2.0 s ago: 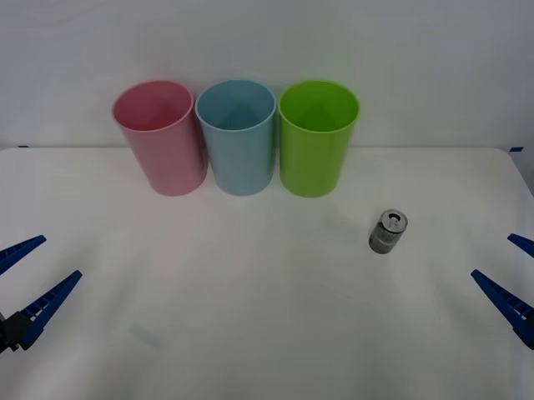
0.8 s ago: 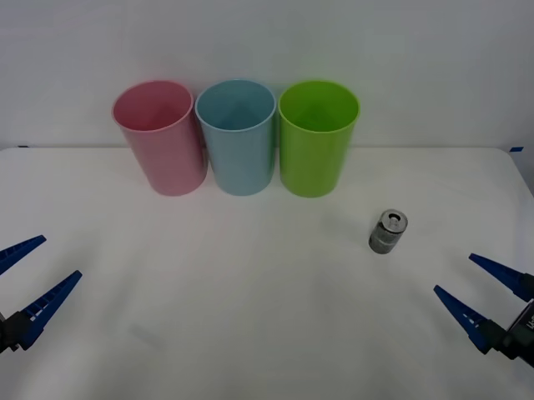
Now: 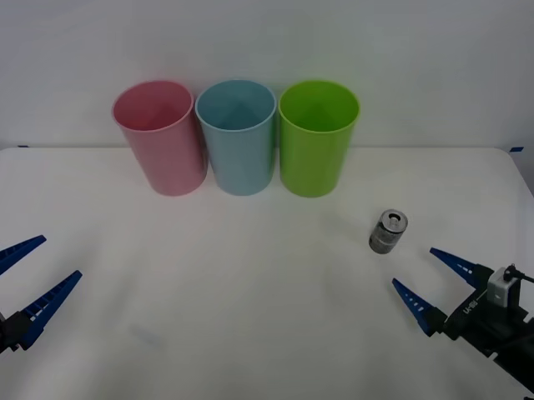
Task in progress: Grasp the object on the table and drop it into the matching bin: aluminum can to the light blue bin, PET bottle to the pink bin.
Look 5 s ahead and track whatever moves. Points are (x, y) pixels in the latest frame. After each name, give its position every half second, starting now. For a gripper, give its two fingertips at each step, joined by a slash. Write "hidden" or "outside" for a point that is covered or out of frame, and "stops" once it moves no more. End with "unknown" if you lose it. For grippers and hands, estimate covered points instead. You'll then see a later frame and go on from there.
aluminum can: (388, 231) (388, 231) (388, 231) (388, 231) (385, 231) (382, 232) (379, 231) (373, 220) (363, 198) (343, 169) (313, 129)
robot's right gripper: (398, 279)/(433, 252) (383, 265)/(421, 244) (371, 247)/(411, 231) (363, 237)/(402, 222) (353, 231)/(392, 218) (364, 227)/(380, 221) (368, 223)/(370, 222) (362, 212)/(365, 210) (347, 187)/(350, 186) (329, 160)/(332, 158) (301, 112)/(305, 110)

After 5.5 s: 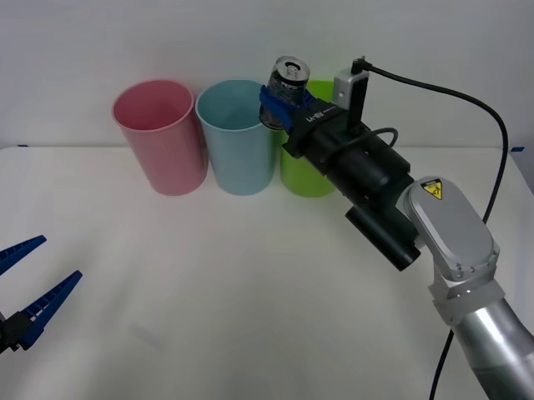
aluminum can: (284, 93) (264, 73) (255, 58) (251, 61) (249, 62) hidden hidden hidden hidden hidden hidden
robot's right gripper: (268, 82)/(272, 80) (241, 59)/(245, 59) (245, 49)/(248, 48) (240, 52)/(244, 51) (230, 55)/(250, 50) (215, 60)/(264, 47) (203, 69)/(254, 55) (240, 106)/(287, 83) (288, 156)/(329, 123) (343, 207)/(378, 167) (386, 250)/(419, 209)

